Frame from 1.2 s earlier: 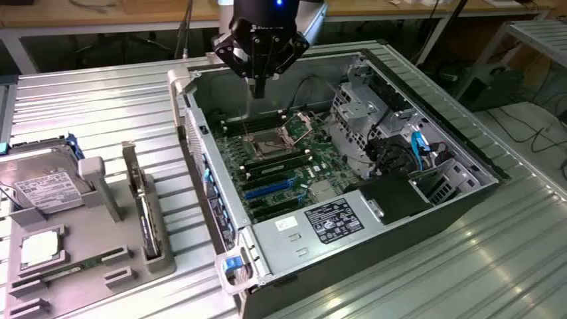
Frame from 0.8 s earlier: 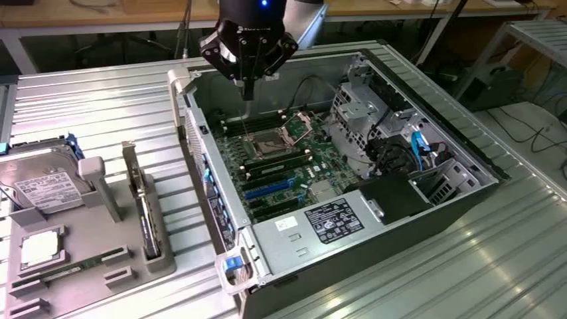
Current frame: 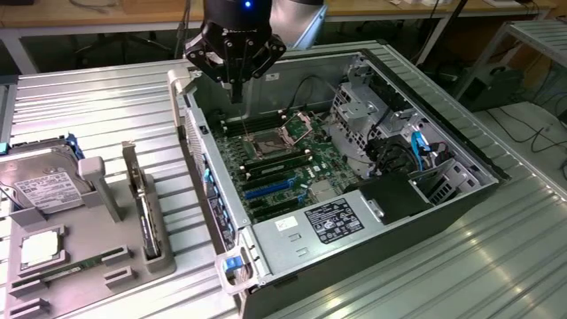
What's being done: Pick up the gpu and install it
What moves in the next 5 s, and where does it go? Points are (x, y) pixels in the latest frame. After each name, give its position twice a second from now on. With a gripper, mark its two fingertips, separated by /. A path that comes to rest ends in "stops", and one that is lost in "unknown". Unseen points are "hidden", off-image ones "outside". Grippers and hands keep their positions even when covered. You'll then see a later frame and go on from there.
gripper: (236, 99)/(235, 99) (233, 99)/(232, 100) (229, 100)/(229, 100) (224, 101)/(224, 101) (218, 103)/(218, 103) (213, 105)/(212, 105) (208, 107)/(207, 107) (203, 109)/(202, 109) (198, 112)/(198, 112) (192, 115)/(192, 115) (187, 117)/(186, 118)

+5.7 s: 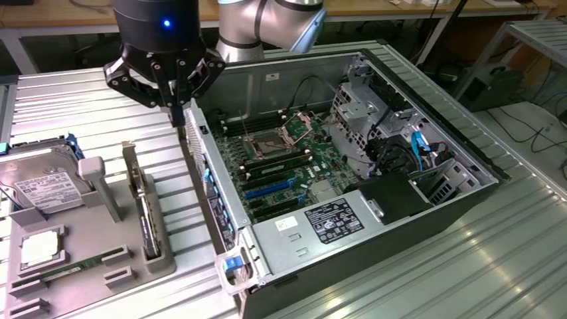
gripper: (179, 121)/(178, 122) (173, 124)/(172, 124) (167, 127)/(167, 127) (161, 130)/(161, 130) (155, 133)/(155, 133) (148, 136)/(148, 137) (142, 139)/(142, 140) (133, 144)/(133, 144) (126, 147)/(125, 147) (119, 151)/(118, 151) (115, 152)/(114, 152)

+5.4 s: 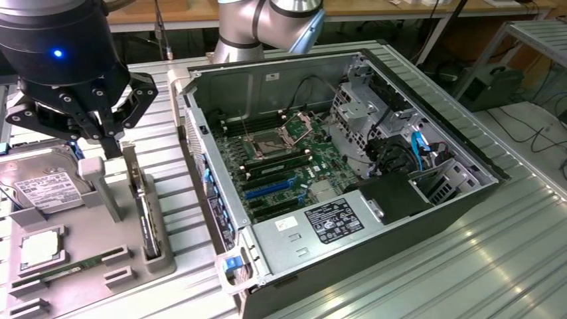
gripper: (115, 152)/(114, 152) (115, 152)/(114, 152) (117, 152)/(112, 153) (128, 148)/(100, 156) (137, 144)/(88, 157) (141, 143)/(83, 157) (142, 146)/(85, 160) (143, 150)/(87, 164) (144, 154)/(89, 169) (146, 159)/(91, 174) (147, 163)/(92, 178)

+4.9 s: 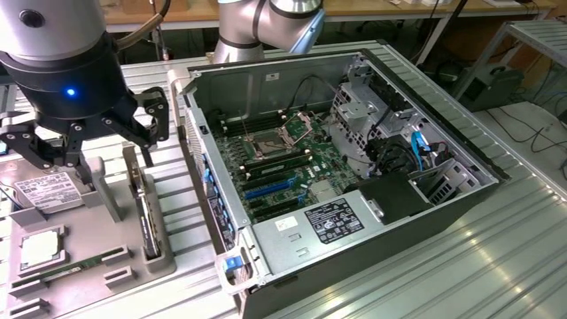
gripper: (146, 162)/(92, 177) (147, 164)/(94, 180) (148, 168)/(96, 184) (150, 172)/(98, 188) (152, 174)/(102, 190) (154, 179)/(104, 195) (155, 181)/(105, 196) (156, 185)/(107, 200) (157, 188)/(110, 203) stops

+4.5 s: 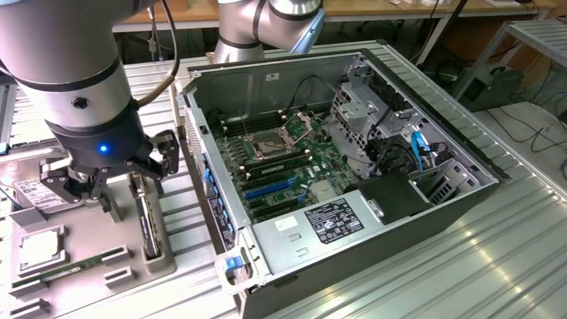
gripper: (158, 190)/(111, 205) (158, 191)/(112, 206) (158, 189)/(112, 204) (159, 192)/(113, 206) (160, 194)/(114, 208) (160, 196)/(115, 210) (161, 198)/(116, 212) (161, 200)/(117, 213) (162, 201)/(118, 214) stops

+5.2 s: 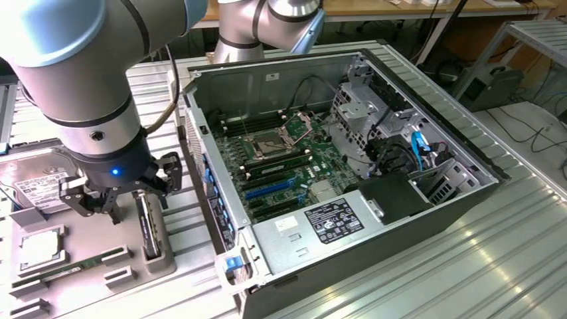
gripper: (163, 205)/(121, 218) (164, 207)/(122, 220) (164, 208)/(122, 221) (164, 208)/(123, 222) (165, 210)/(124, 223) (165, 210)/(124, 223) (160, 213)/(131, 222) (160, 213)/(133, 222) (158, 214)/(136, 221) (156, 215)/(138, 221) (153, 216)/(141, 220)

